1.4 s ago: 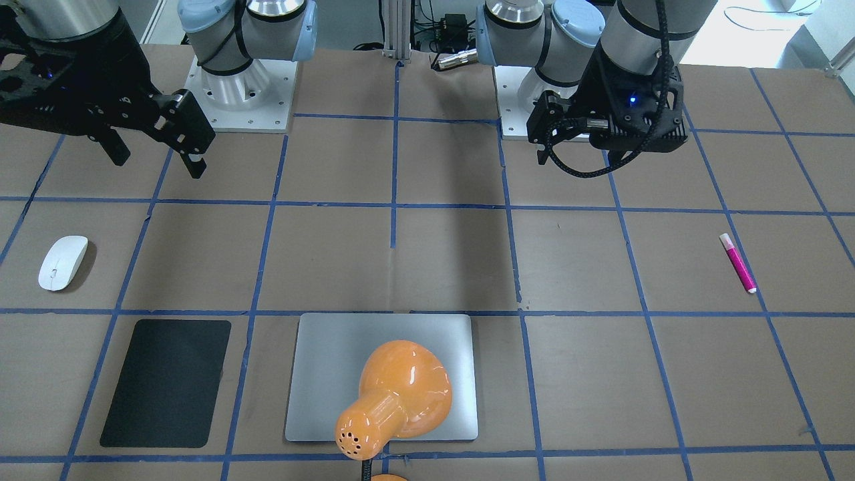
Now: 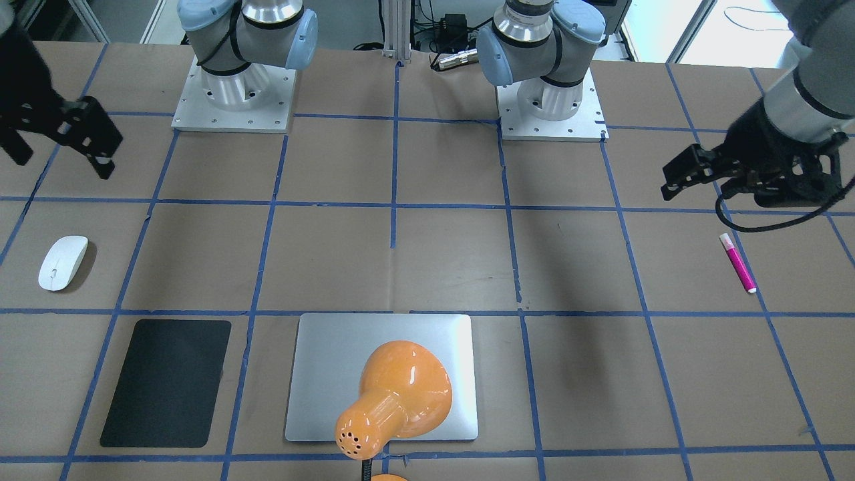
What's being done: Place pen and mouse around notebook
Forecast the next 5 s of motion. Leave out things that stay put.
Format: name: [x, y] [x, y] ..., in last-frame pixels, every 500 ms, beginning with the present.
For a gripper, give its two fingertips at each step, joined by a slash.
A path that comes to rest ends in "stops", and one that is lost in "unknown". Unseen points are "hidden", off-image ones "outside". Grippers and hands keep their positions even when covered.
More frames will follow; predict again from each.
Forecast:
white computer mouse: [63, 262] [63, 262] [63, 262] [63, 262] [63, 262] [59, 263] [64, 276] [89, 313] [114, 350] [134, 369] [150, 377]
pink pen with white cap: [737, 263] [737, 263] [737, 263] [739, 263] [744, 262] [723, 246] [678, 234] [585, 236] [492, 238] [437, 248] [407, 263]
robot's left gripper: [743, 208]/[694, 210] [764, 248]/[725, 256] [768, 256]/[730, 264] [761, 266]/[733, 272] [748, 271]/[740, 272] [748, 264]/[739, 266] [686, 237]/[678, 241] [564, 232]/[558, 238] [491, 241]/[488, 248] [433, 243]/[431, 251] [411, 268]/[410, 276]
robot's right gripper: [72, 170]/outside [4, 189]/outside [49, 244]/outside [72, 256]/[26, 248] [86, 258]/[42, 251] [87, 261]/[45, 255] [74, 264]/[44, 259] [58, 297]/[21, 295] [126, 342]/[87, 342] [168, 361]/[130, 362] [180, 372]/[144, 372]

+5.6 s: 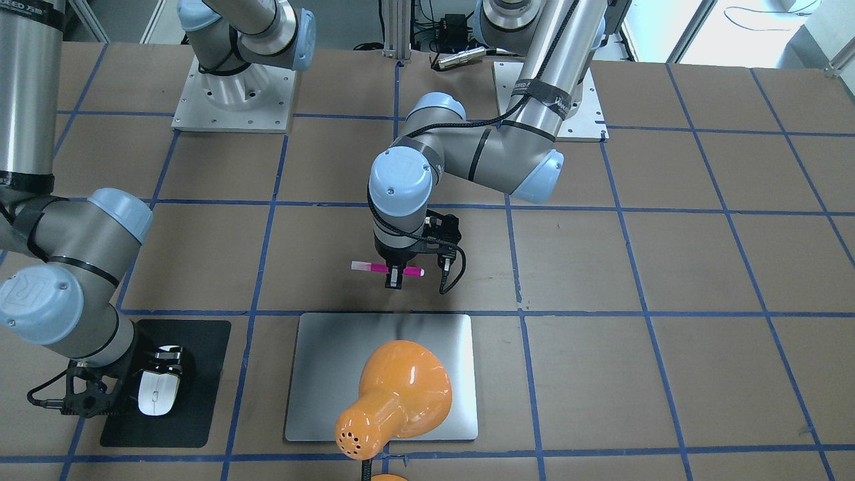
pink pen with white cap: [387, 269] [390, 263] [392, 257] stops
robot's left gripper: [397, 266]/[396, 274] [400, 254]/[399, 262] [405, 249]/[404, 258] [412, 240]/[405, 277] [485, 249]/[464, 290] [590, 224]/[549, 247] [635, 200]/[578, 209] [612, 191]/[551, 191] [611, 191]/[548, 191] [622, 183]/[559, 184] [625, 183]/[562, 185]
robot's right gripper: [185, 372]/[142, 372] [172, 345]/[114, 345] [172, 259]/[108, 252] [207, 187]/[140, 175] [213, 165]/[146, 154] stops

